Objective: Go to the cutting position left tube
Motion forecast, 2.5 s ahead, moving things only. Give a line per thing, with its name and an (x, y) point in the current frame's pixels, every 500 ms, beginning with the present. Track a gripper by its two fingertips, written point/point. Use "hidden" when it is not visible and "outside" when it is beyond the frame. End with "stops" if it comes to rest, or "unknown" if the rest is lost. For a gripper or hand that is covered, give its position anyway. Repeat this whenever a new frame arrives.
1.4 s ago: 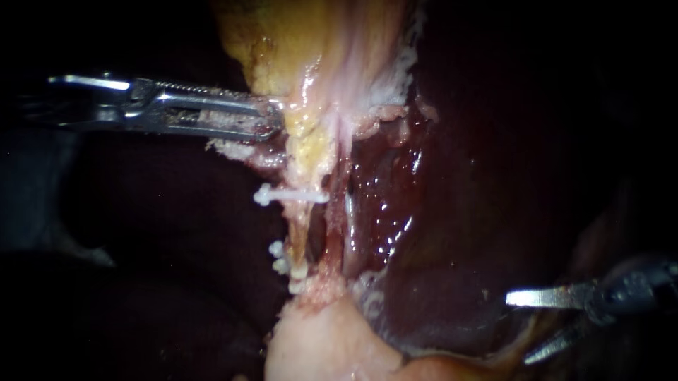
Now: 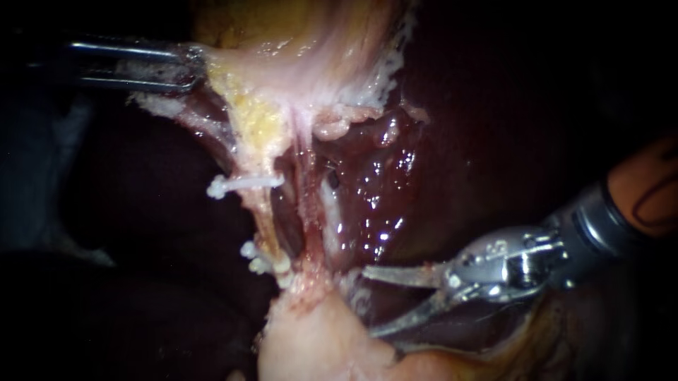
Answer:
right gripper: (361, 272)/(371, 334) (331, 252)/(332, 310) (301, 232)/(292, 285) (271, 213)/(253, 260) (211, 210)/(206, 259) (185, 208)/(179, 262)

